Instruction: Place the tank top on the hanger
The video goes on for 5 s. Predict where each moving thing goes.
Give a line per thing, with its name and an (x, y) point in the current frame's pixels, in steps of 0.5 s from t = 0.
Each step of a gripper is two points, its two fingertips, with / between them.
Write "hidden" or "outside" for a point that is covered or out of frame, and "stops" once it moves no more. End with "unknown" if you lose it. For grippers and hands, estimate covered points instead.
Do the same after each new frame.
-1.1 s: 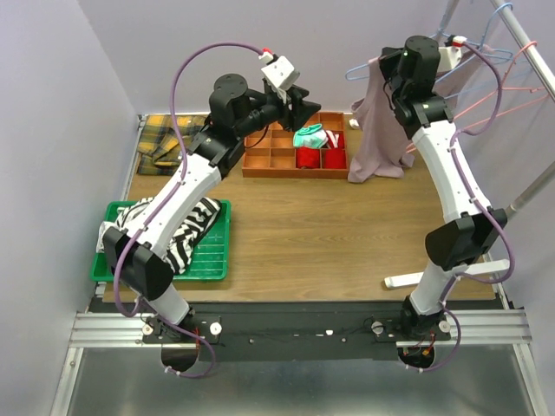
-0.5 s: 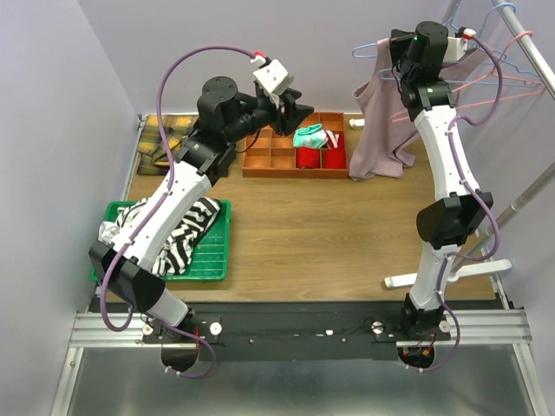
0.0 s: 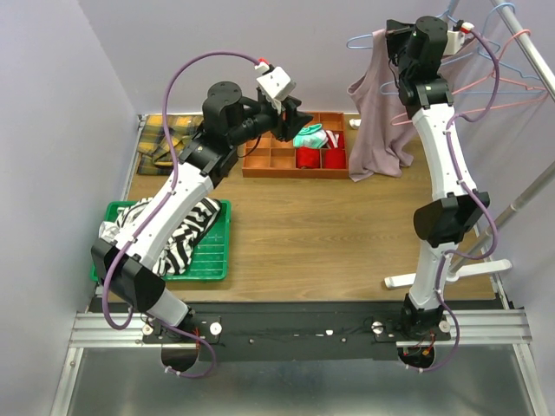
mauve tank top: (401, 102) (402, 101) (404, 93) (404, 94) (401, 97) (406, 105) (405, 108) (408, 111) (413, 113) stops
blue wire hanger: (428, 38) (431, 34) (441, 27) (442, 30) (437, 34) (440, 42) (441, 46) (443, 50) (446, 51) stops
pink wire hanger: (480, 92) (480, 92) (480, 91) (476, 82) (475, 79) (475, 80) (472, 83) stops
robot's left gripper: (302, 102)/(313, 115) (298, 103)/(309, 117) (298, 106)/(309, 119) (298, 109)/(308, 122) (298, 110)/(308, 122) (298, 112)/(309, 124) (294, 114)/(307, 129) (288, 110)/(302, 125) stops
robot's right gripper: (389, 24)/(389, 24) (395, 17)/(395, 17) (409, 5)/(409, 5) (406, 12)/(406, 12) (401, 18)/(401, 19) (400, 12)/(397, 33) (393, 18)/(392, 45) (392, 27)/(393, 55) (397, 33)/(404, 60) (395, 42)/(407, 67) (401, 49)/(418, 71)

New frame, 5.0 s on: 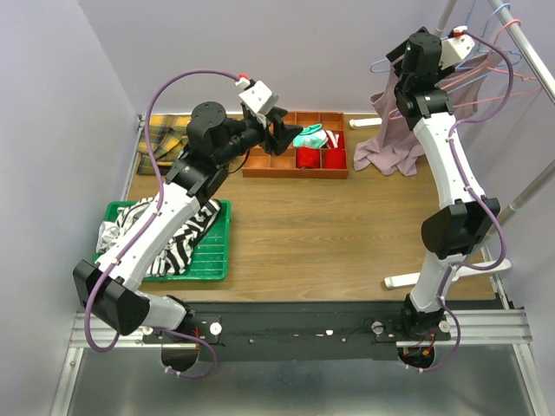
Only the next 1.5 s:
robot's left gripper: (287, 112)/(302, 126) (287, 111)/(302, 126) (285, 113)/(300, 126) (243, 148)/(271, 154)
robot's right gripper: (401, 49)/(418, 71) (399, 51)/(418, 71) (388, 50)/(407, 70) (313, 114)/(339, 124)

